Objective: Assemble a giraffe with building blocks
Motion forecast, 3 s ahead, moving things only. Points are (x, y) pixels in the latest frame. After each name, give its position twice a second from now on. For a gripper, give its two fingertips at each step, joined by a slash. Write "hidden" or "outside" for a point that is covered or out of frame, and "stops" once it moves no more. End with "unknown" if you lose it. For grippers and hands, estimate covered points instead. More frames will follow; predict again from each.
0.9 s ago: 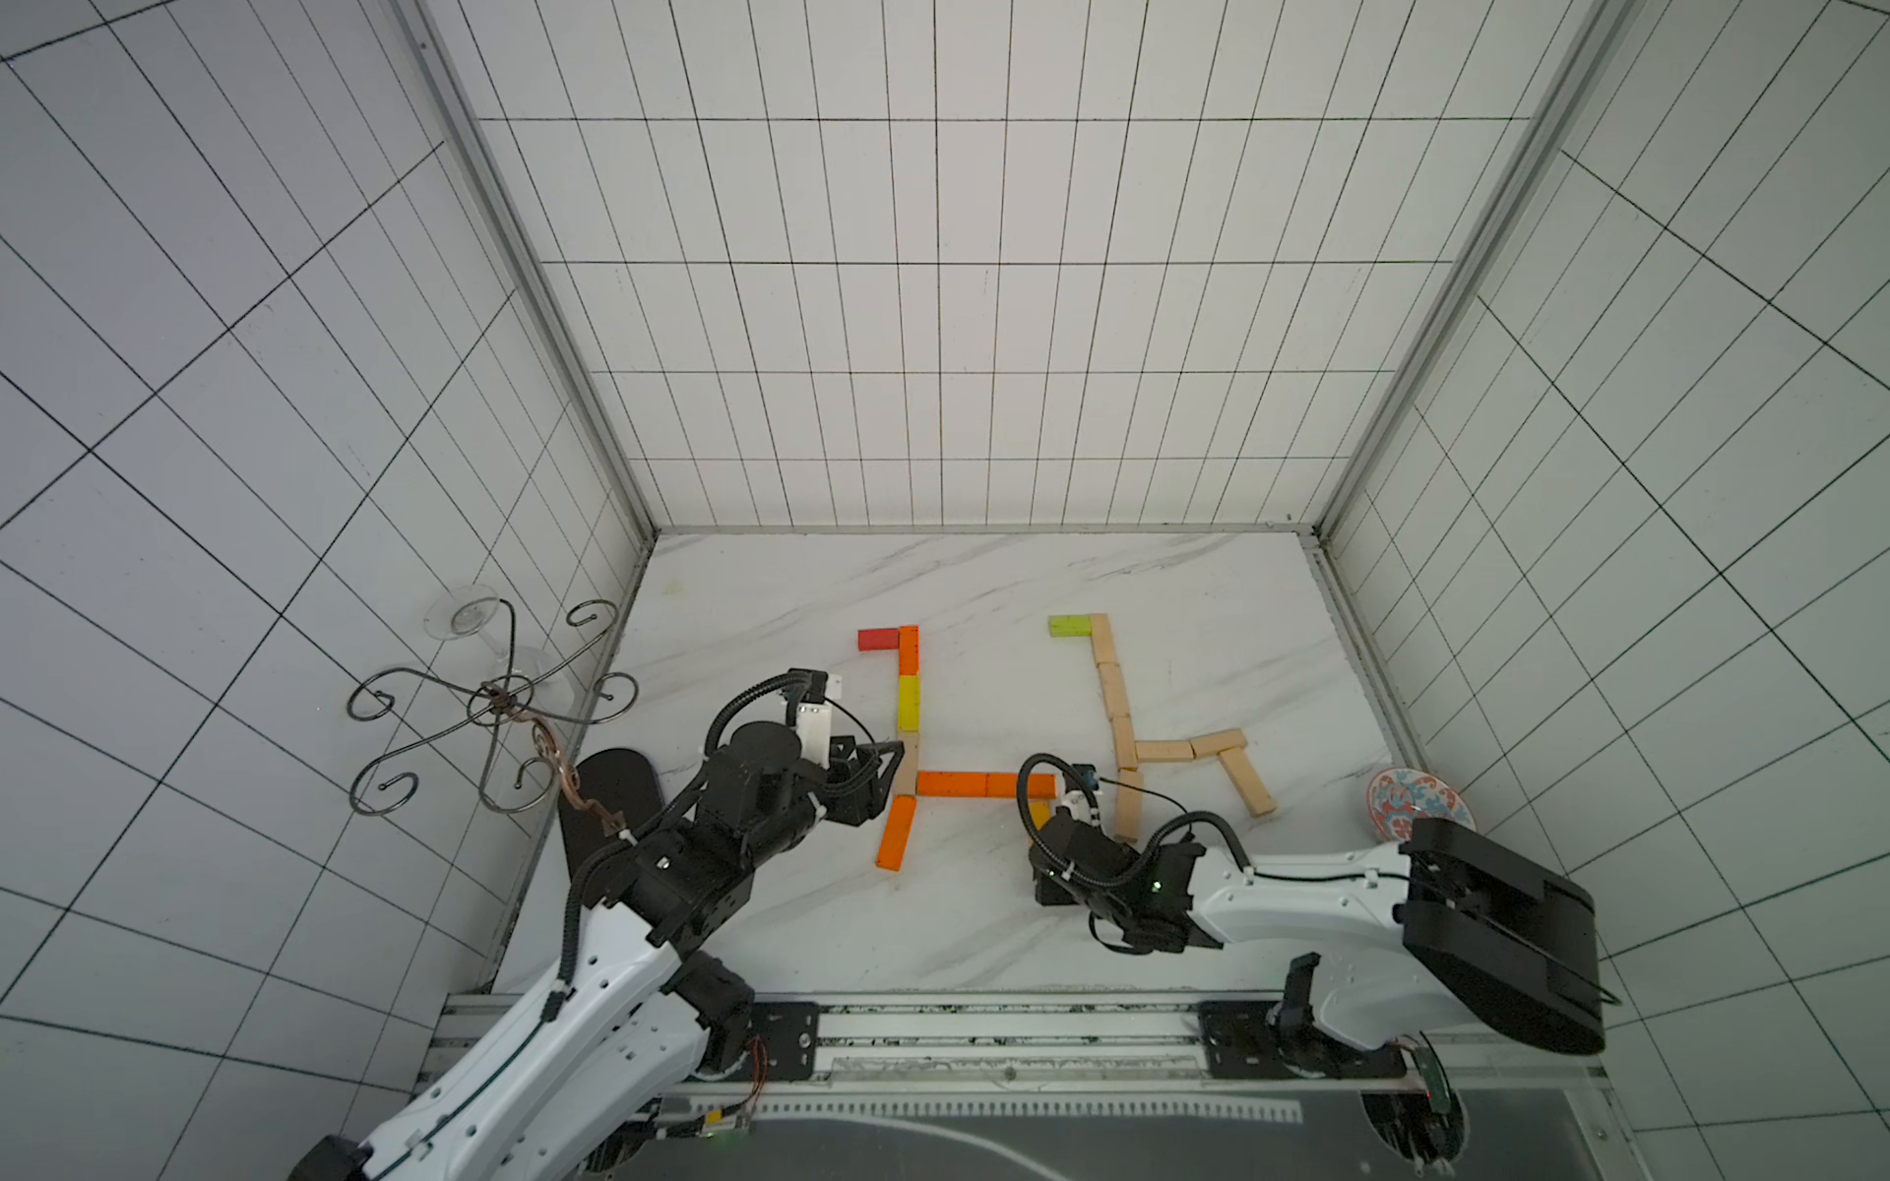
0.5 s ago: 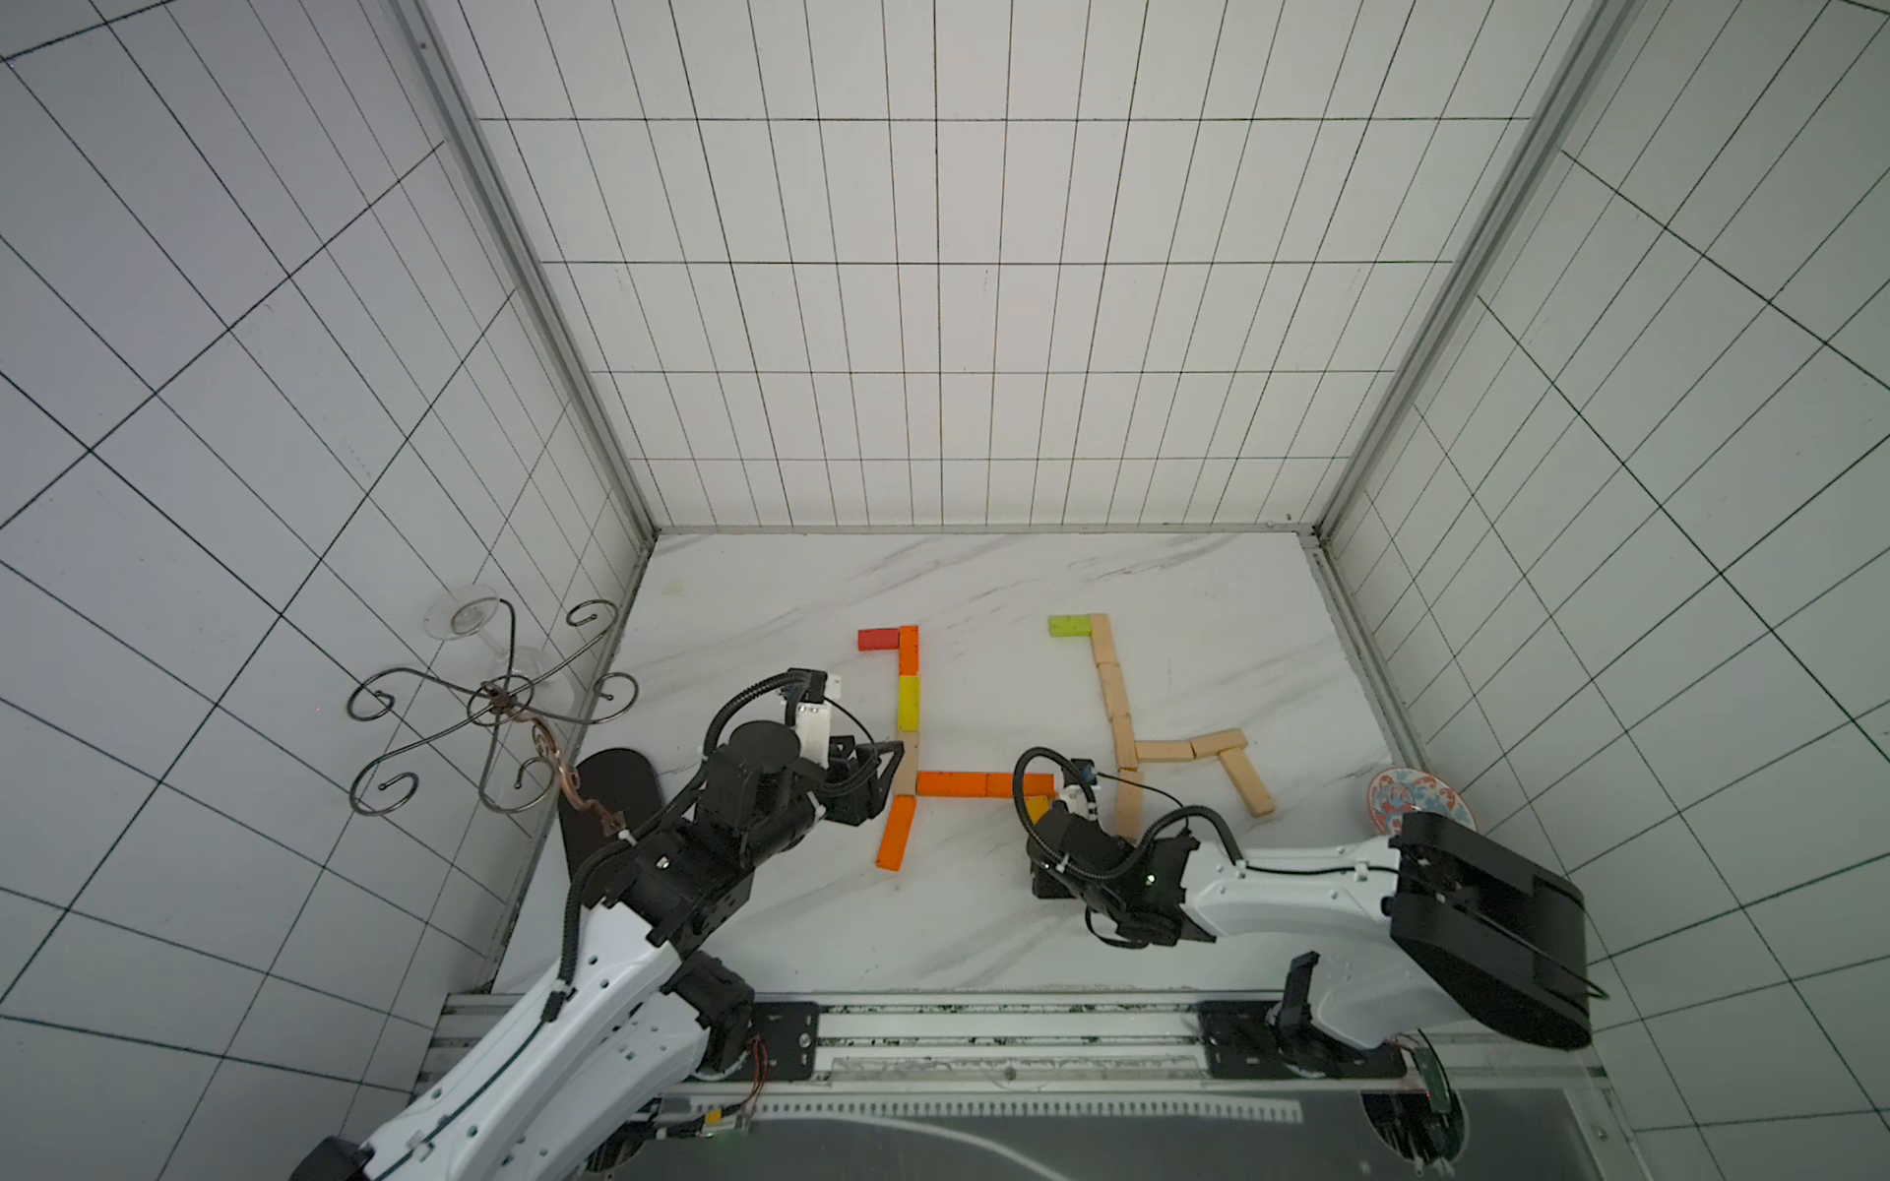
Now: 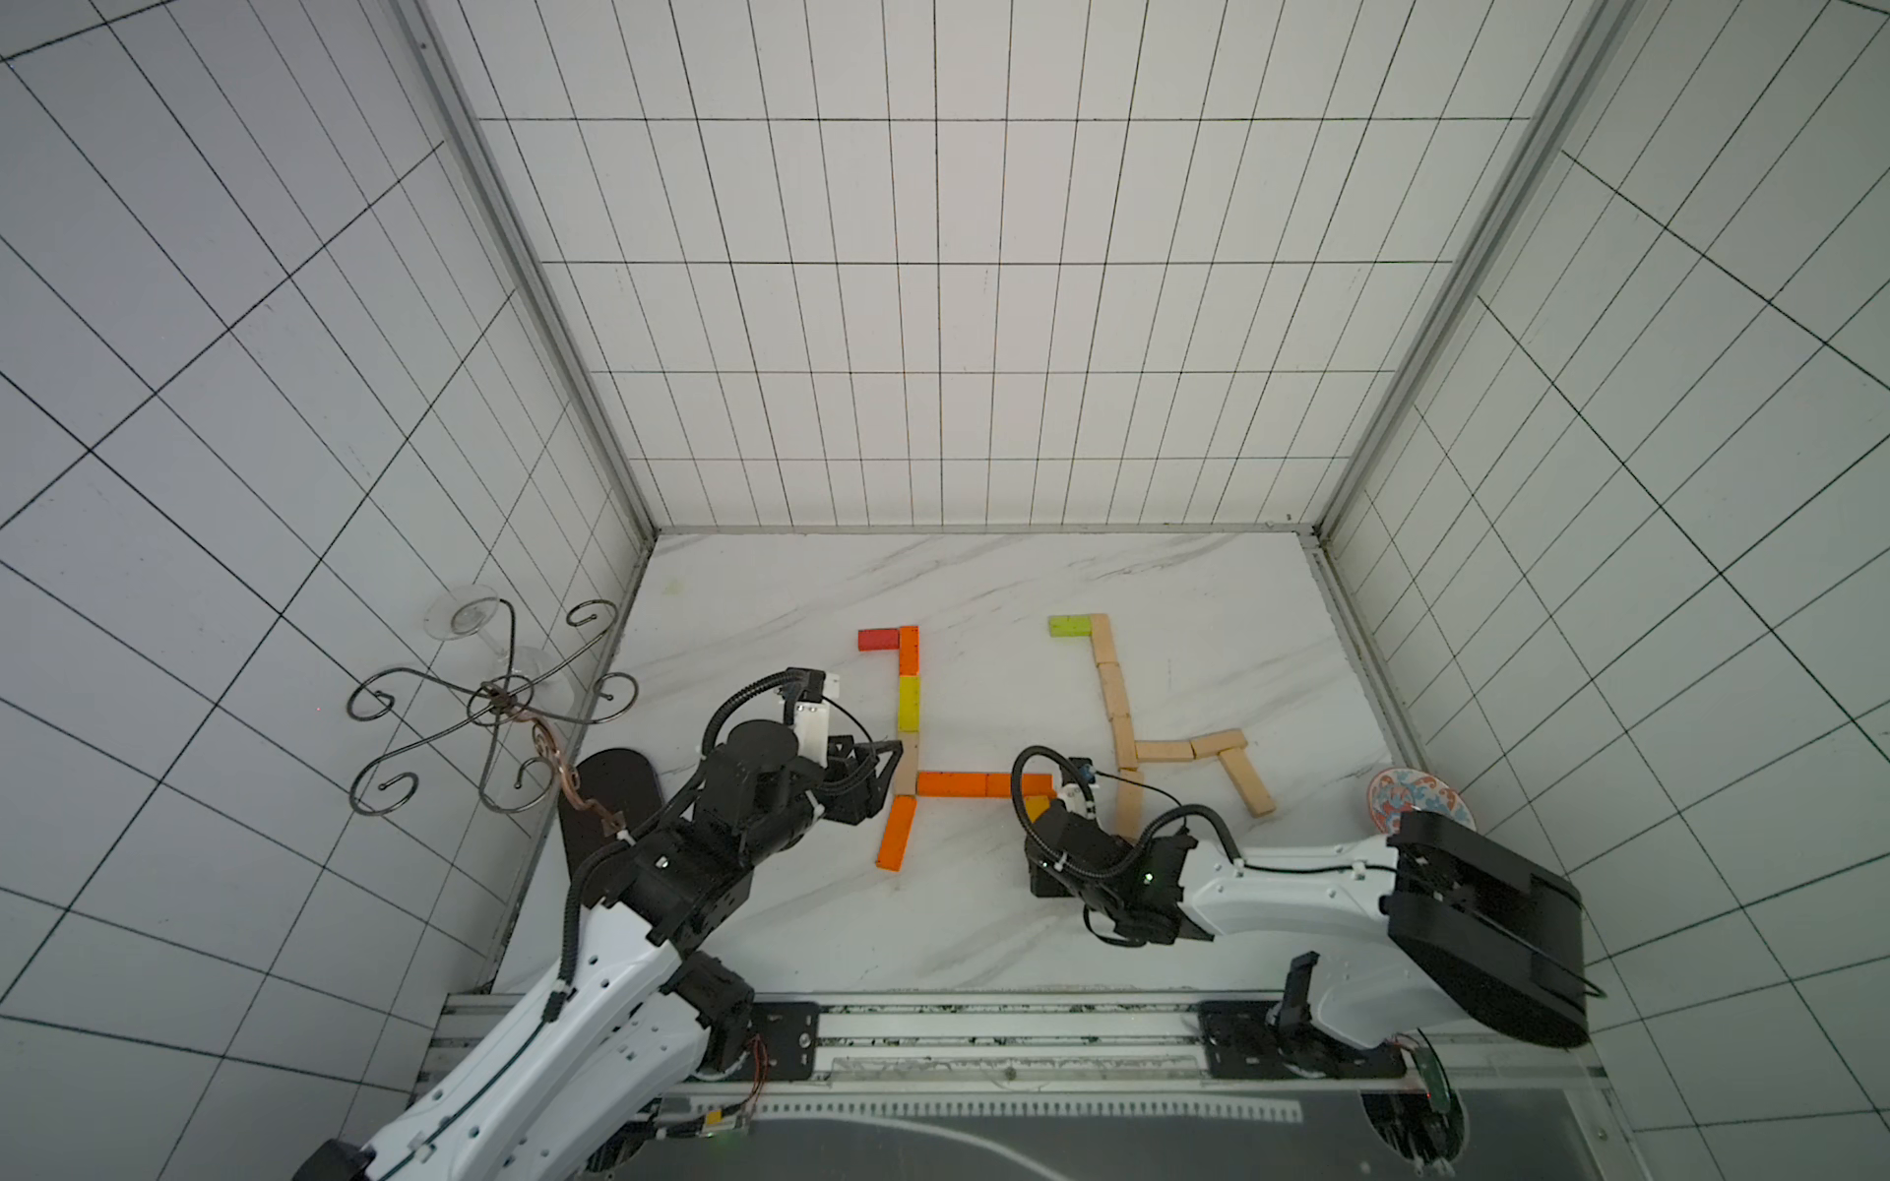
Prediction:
robot's left gripper: (855, 741)/(899, 746) (854, 740)/(899, 746) (850, 738)/(895, 744) (797, 715)/(849, 712) (677, 687)/(737, 653) (660, 704)/(724, 672) (703, 698)/(766, 681)
robot's right gripper: (1031, 850)/(1059, 851) (1027, 850)/(1063, 849) (1050, 858)/(1103, 855) (1103, 765)/(1165, 764) (1299, 642)/(1361, 670) (1262, 684)/(1324, 702) (1232, 687)/(1305, 699)

